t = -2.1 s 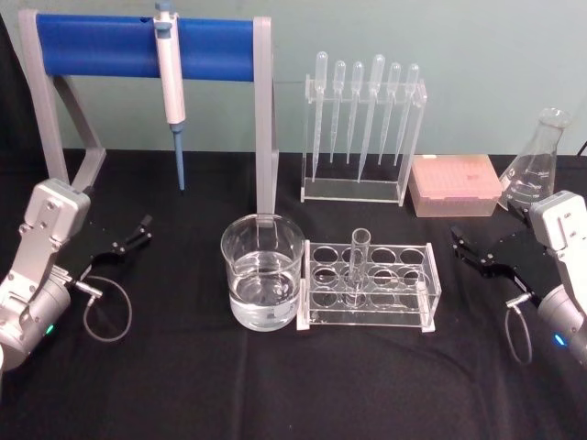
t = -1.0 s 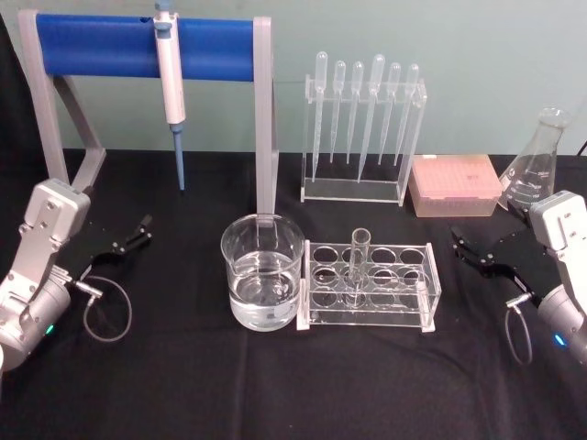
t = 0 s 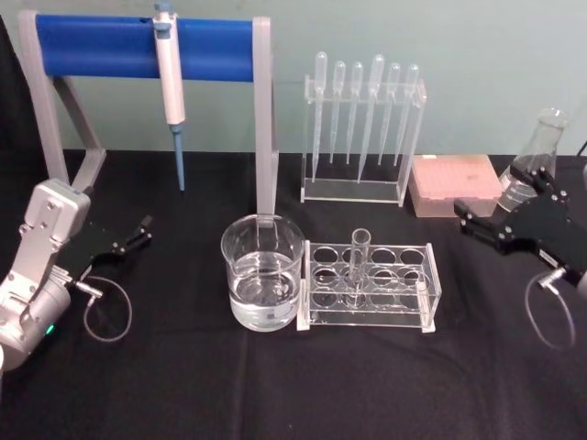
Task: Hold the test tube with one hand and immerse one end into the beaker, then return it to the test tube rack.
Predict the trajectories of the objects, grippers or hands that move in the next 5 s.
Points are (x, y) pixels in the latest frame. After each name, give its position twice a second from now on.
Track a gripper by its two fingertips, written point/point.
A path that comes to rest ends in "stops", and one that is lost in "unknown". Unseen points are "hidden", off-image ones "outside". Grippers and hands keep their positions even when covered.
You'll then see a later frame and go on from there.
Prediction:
clear glass test tube: (357, 268) (357, 268) (357, 268) (357, 268) (357, 268) (357, 268) (358, 265) (360, 263) (365, 247) (373, 221) (377, 200)
robot's right gripper: (459, 210)/(511, 173) (423, 278)/(452, 222) (393, 302)/(411, 245) (362, 286)/(381, 233) (342, 285)/(363, 232) (343, 281)/(361, 235) (348, 269)/(357, 246) (352, 264)/(357, 250) (362, 243)/(368, 230) (367, 210)/(372, 196) (372, 186)/(377, 172)

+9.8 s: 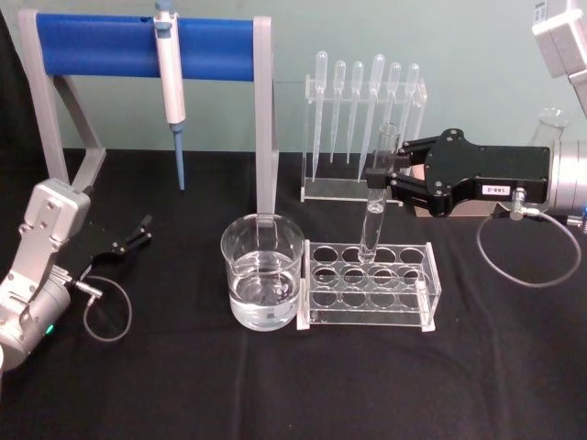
clear glass test tube: (378, 193) (378, 193) (378, 193) (378, 193) (378, 193) (378, 193) (369, 180) (317, 157) (278, 177) (267, 209) (264, 237)
robot's right gripper: (372, 181)/(377, 168) (372, 181)/(377, 168) (372, 181)/(377, 168) (372, 181)/(377, 168) (372, 181)/(377, 168) (372, 181)/(377, 168) (367, 172)/(372, 158) (310, 143)/(315, 129) (266, 164)/(271, 149) (255, 199)/(261, 185) (256, 230)/(262, 217)

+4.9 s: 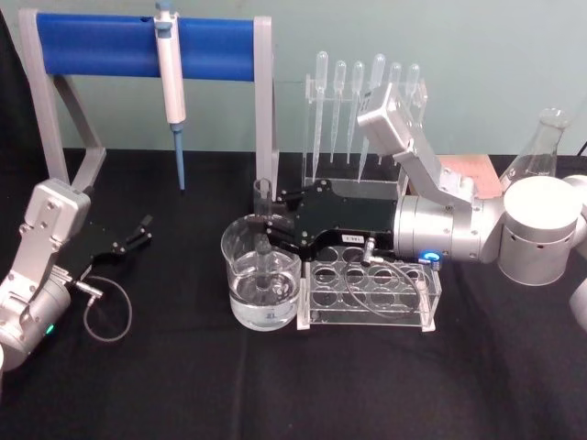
clear glass test tube: (263, 236) (266, 244) stops
robot's right gripper: (254, 226)/(260, 212) (260, 237)/(266, 224) stops

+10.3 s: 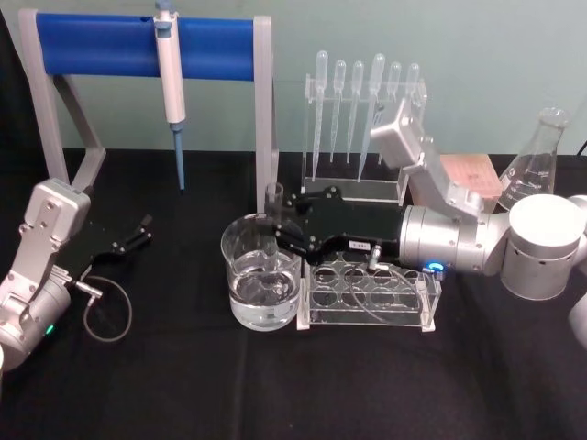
clear glass test tube: (271, 235) (275, 188) (315, 171) (363, 180) (375, 204) (368, 219) (367, 227) (365, 236) (363, 244) (362, 250) (361, 252)
robot's right gripper: (263, 229)/(269, 216) (263, 179)/(270, 165) (301, 142)/(308, 127) (363, 171)/(369, 157) (369, 191)/(376, 177) (362, 205)/(368, 192) (359, 215)/(366, 202) (358, 225)/(365, 213) (357, 234)/(363, 222) (355, 238)/(362, 226) (351, 241)/(363, 221)

